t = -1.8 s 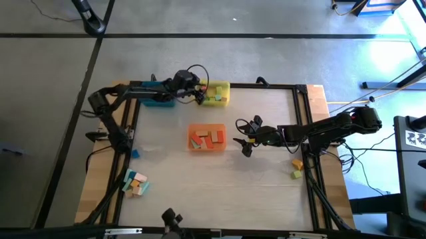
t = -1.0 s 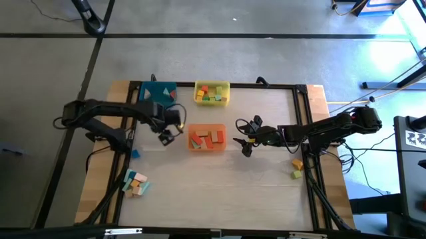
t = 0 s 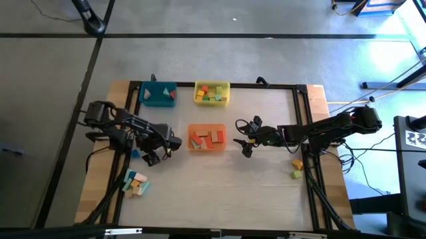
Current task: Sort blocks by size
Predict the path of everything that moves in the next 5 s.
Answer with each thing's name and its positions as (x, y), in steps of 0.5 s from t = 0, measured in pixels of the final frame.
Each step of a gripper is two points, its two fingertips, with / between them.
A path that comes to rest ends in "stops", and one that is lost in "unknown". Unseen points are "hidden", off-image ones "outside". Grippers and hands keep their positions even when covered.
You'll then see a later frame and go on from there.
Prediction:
robot's left gripper: (138, 147)/(142, 157) (133, 148)/(135, 156) (129, 150)/(130, 156) (132, 153)/(132, 153) (144, 148)/(144, 149) (153, 145)/(154, 149) (151, 140)/(154, 148) (150, 140)/(153, 148) (152, 145)/(154, 151) (158, 143)/(160, 147) (180, 128)/(182, 132)

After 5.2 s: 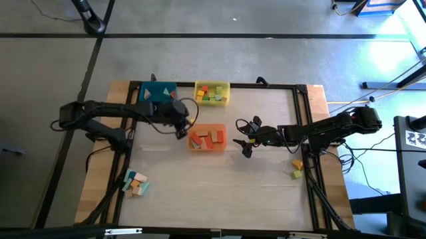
robot's left gripper: (185, 119)/(187, 123) (199, 93)/(201, 96) (207, 86)/(210, 89) (207, 83)/(211, 88) (207, 84)/(212, 90) (204, 98)/(208, 107) (190, 129)/(193, 137) (170, 149)/(173, 158) (146, 171)/(150, 179) (140, 176)/(144, 185) (140, 179)/(144, 188)

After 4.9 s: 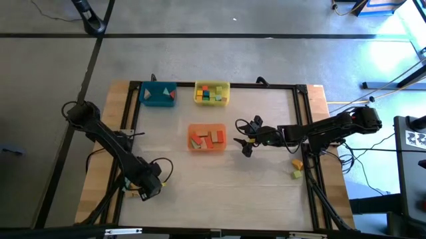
robot's left gripper: (141, 180)/(145, 188) (140, 180)/(144, 189) (142, 180)/(144, 187) (149, 179)/(149, 181) (161, 168)/(161, 170) (173, 158)/(174, 161) (168, 156)/(170, 164) (168, 159)/(169, 163) (169, 155)/(170, 159) (174, 125)/(176, 129) (169, 94)/(173, 97)

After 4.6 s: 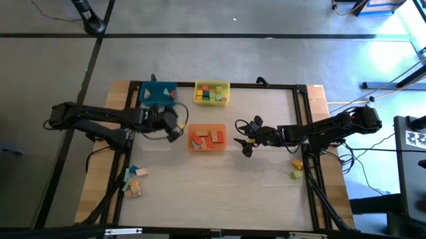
robot's left gripper: (174, 118)/(176, 122) (167, 91)/(171, 93) (163, 88)/(167, 90) (163, 89)/(167, 91) (162, 90)/(166, 92) (162, 91)/(169, 96) (174, 122)/(178, 130) (156, 155)/(159, 164) (144, 165)/(147, 174) (139, 168)/(142, 177) (139, 170)/(141, 175)

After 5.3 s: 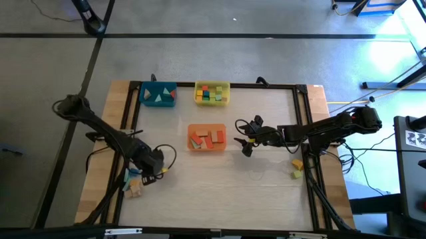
robot's left gripper: (150, 168)/(152, 173) (170, 133)/(172, 137) (163, 96)/(167, 98) (161, 91)/(166, 94) (166, 93)/(173, 98) (170, 132)/(174, 140) (150, 155)/(155, 162) (129, 167)/(136, 174) (130, 169)/(135, 175) (139, 167)/(143, 173) (147, 162)/(151, 168)

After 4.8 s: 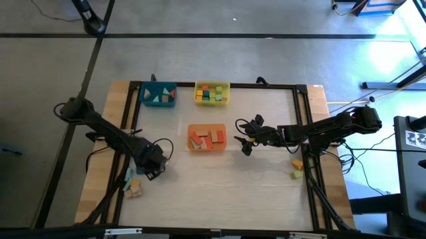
blue cube: (140, 171) hidden hidden hidden hidden hidden (195, 126) (202, 99) hidden hidden (203, 95)
robot's left gripper: (145, 164)/(149, 170) (145, 161)/(148, 168) (143, 164)/(145, 173) (137, 164)/(140, 173) (139, 167)/(140, 171) (164, 155)/(164, 160) (199, 120)/(200, 126) (205, 95)/(208, 100) (204, 86)/(208, 90) (202, 86)/(207, 93) (194, 109)/(198, 117)

